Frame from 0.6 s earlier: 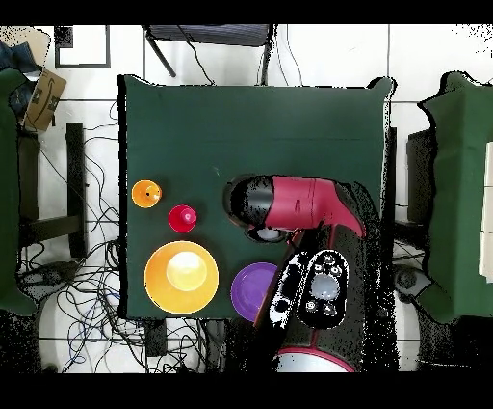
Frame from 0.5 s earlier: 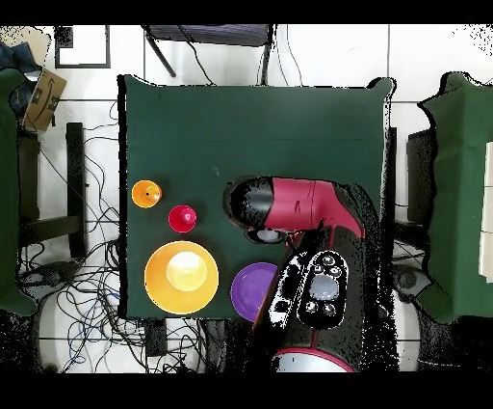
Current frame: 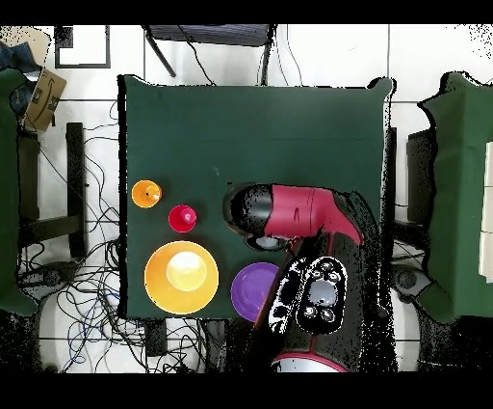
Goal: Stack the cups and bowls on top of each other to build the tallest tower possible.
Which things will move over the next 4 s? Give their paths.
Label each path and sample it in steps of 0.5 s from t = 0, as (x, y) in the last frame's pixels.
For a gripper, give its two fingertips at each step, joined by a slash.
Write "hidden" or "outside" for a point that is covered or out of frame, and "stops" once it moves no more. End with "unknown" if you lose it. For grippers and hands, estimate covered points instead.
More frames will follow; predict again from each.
gripper: (290, 231)/(290, 231) (291, 234)/(292, 234) (284, 231)/(300, 233) (284, 229)/(300, 231) (283, 233)/(299, 235) (280, 228)/(297, 229) (276, 223)/(293, 225) (262, 213)/(280, 215) (243, 201)/(260, 203)

